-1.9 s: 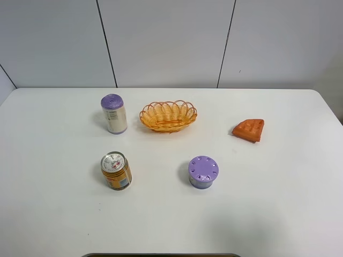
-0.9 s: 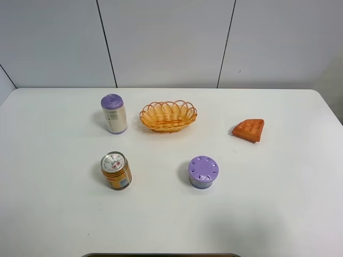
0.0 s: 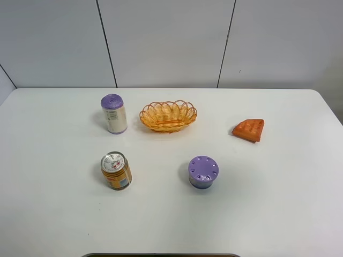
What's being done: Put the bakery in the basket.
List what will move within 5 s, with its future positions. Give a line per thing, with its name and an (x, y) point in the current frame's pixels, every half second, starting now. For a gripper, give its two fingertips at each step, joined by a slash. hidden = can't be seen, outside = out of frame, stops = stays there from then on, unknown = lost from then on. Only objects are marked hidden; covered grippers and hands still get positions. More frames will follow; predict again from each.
black robot gripper: outside (325, 94)/(341, 77) (295, 101)/(306, 82) (270, 118)/(277, 98) (258, 134)/(263, 112) (252, 139)/(256, 118) (246, 145)/(250, 123) (244, 147)/(249, 125) (245, 143)/(248, 127) (245, 141)/(248, 127) (247, 137)/(250, 123)

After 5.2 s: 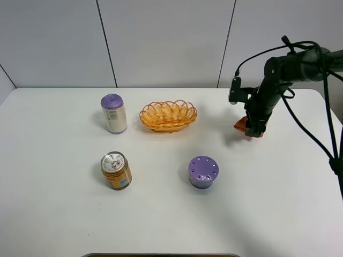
orange-brown waffle wedge: (251, 126) (254, 94) (205, 66) (165, 73) (166, 86) (168, 99) (168, 102) (168, 104) (165, 113) stops
black robot gripper: (248, 135)/(251, 121) (245, 104)/(252, 90) (192, 77)/(205, 63) (152, 83)/(168, 72) (152, 95)/(168, 85) (154, 107)/(170, 98) (155, 111)/(171, 101) (154, 110)/(172, 101) (152, 111)/(175, 100) (149, 95)/(175, 84) (151, 51)/(180, 38)

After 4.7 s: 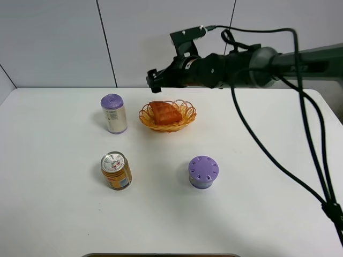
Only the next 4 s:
black robot gripper: (148, 82)/(175, 71) (153, 26)/(185, 13) outside outside outside outside outside outside outside

